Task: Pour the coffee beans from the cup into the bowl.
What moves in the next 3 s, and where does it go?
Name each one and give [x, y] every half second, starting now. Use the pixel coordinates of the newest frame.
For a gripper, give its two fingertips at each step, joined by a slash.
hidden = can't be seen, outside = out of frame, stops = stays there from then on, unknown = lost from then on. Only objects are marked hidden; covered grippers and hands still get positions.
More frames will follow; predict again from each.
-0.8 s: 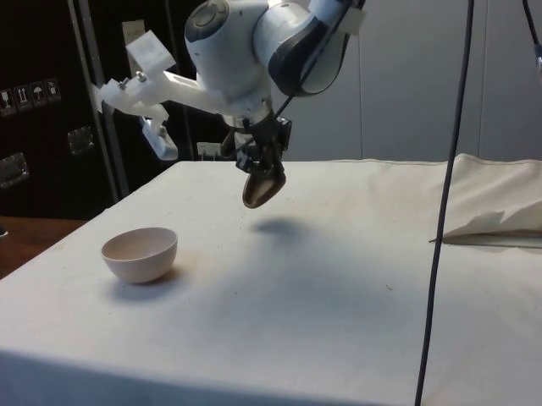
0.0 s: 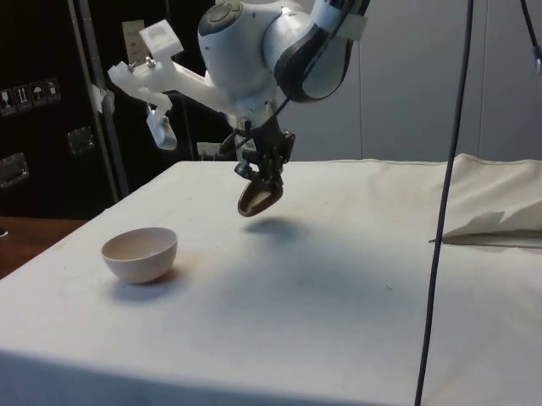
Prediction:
small brown cup: [260, 196] [258, 198] [260, 199] [264, 211] stops
black robot gripper: [271, 190]/[279, 186] [271, 192]/[279, 188] [274, 195]/[281, 189] [265, 200]/[290, 187] [253, 187]/[293, 167] [248, 161]/[289, 142] [243, 140]/[285, 119]

